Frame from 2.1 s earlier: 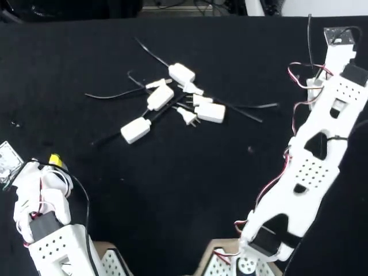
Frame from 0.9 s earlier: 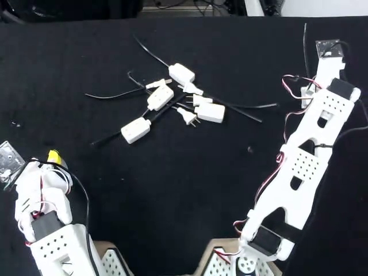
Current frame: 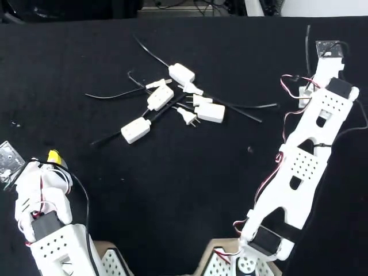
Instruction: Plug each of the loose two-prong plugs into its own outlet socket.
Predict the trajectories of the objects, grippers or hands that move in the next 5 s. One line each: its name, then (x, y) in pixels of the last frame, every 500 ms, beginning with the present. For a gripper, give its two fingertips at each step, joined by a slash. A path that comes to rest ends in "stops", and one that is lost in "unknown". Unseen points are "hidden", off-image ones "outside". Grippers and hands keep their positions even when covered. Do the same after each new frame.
left gripper: (55, 151)/(51, 151) (55, 151)/(51, 151) (55, 151)/(51, 151) (55, 151)/(51, 151) (55, 151)/(51, 151) (59, 152)/(55, 152) (68, 144)/(56, 147) (79, 128)/(57, 132) (101, 110)/(79, 102) (110, 109)/(93, 94) (134, 122)/(117, 106)
right gripper: (302, 99)/(322, 102) (296, 90)/(316, 94) (290, 81)/(311, 85) (283, 72)/(305, 76) (253, 88)/(276, 89) (220, 116)/(241, 113) (213, 131)/(232, 127) (213, 137)/(231, 132) stops

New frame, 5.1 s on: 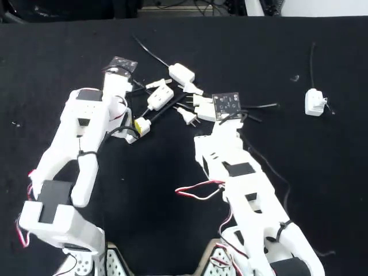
white socket with black cord: (136, 130) (138, 129) (138, 129) (124, 153) (124, 177) (128, 184) (132, 189) (136, 193) (136, 193) (136, 193) (121, 191)
left gripper: (139, 125)/(121, 109) (145, 137)/(127, 119) (143, 138)/(129, 124) (131, 162)/(118, 148) (126, 187)/(115, 174) (129, 189)/(117, 176) (132, 187)/(119, 174) (136, 185)/(120, 172) (157, 159)/(134, 154) (154, 173)/(132, 165) (136, 168)/(122, 163)
right gripper: (213, 137)/(231, 132) (212, 137)/(231, 132) (212, 137)/(231, 132) (212, 137)/(231, 132) (212, 137)/(231, 132) (212, 137)/(231, 132) (212, 137)/(231, 132) (212, 137)/(231, 132) (223, 135)/(242, 134) stops

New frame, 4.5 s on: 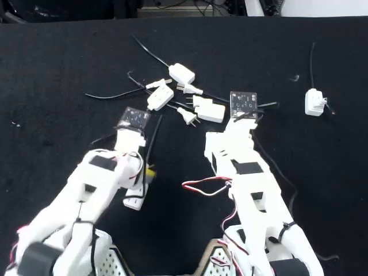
white socket with black cord: (136, 193) (121, 191) (105, 189) (110, 184) (112, 183) (131, 188) (152, 193) (154, 194) (154, 193) (160, 184) (168, 171)
left gripper: (154, 173)/(132, 165) (136, 168)/(122, 163) (117, 163)/(112, 162) (133, 157)/(111, 152) (102, 170)/(87, 162) (120, 183)/(109, 173) (151, 191)/(139, 180) (156, 187)/(139, 173) (140, 193)/(129, 175) (160, 191)/(152, 173) (166, 179)/(157, 163)

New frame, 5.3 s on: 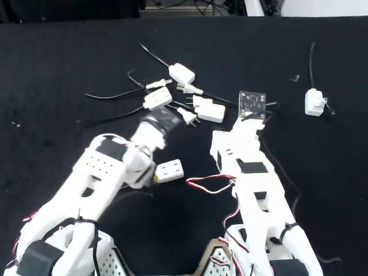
white socket with black cord: (168, 171) (170, 171) (178, 172) stops
left gripper: (156, 180)/(147, 166) (156, 177)/(151, 170) (163, 170)/(157, 164) (151, 147)/(135, 138) (124, 109)/(101, 109) (120, 110)/(94, 120) (126, 133)/(100, 143) (129, 151)/(103, 153) stops
right gripper: (229, 135)/(248, 135) (229, 135)/(248, 135) (229, 135)/(248, 135) (229, 135)/(248, 135) (229, 135)/(248, 135) (223, 136)/(243, 135) (211, 132)/(230, 127) (197, 126)/(213, 116) (190, 124)/(202, 111) (187, 122)/(198, 110) (186, 120)/(192, 113)

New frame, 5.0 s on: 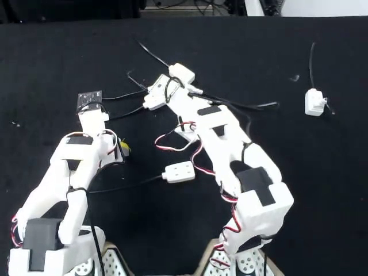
white two-prong plug with black cord: (187, 116) (190, 120) (227, 145) (246, 170) (240, 176) hidden hidden hidden (240, 177) (240, 177) hidden
white socket with black cord: (158, 99) (159, 103) (160, 105) stops
white two-prong plug with black cord: (158, 86) (159, 86) (165, 86) (169, 86) stops
right gripper: (186, 120)/(192, 113) (188, 123)/(194, 116) (224, 149)/(230, 142) (244, 173)/(250, 166) (234, 175)/(242, 163) (228, 164)/(236, 149) (225, 158)/(234, 143) (222, 153)/(232, 139) (216, 154)/(226, 142) (210, 160)/(217, 151) (225, 148)/(229, 143)

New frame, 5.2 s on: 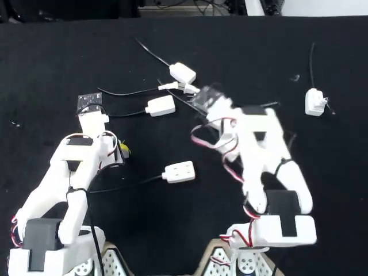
white two-prong plug with black cord: hidden (196, 135) (217, 146) (232, 151) (232, 151) (232, 151) (232, 152) (227, 156) hidden (155, 141) (150, 147)
left gripper: (129, 151)/(103, 153) (129, 151)/(103, 153) (129, 151)/(103, 153) (129, 151)/(103, 153) (129, 151)/(103, 153) (129, 151)/(103, 153) (129, 151)/(103, 153) (129, 151)/(103, 153) (128, 152)/(103, 153) (125, 144)/(98, 145) (121, 136)/(92, 138)
right gripper: (231, 143)/(234, 139) (216, 136)/(219, 132) (239, 155)/(246, 146) (248, 167)/(258, 154) (241, 162)/(250, 148) (235, 157)/(241, 143) (233, 158)/(237, 147) (228, 161)/(232, 152) (195, 159)/(201, 151) (166, 151)/(173, 144) (149, 153)/(156, 146)

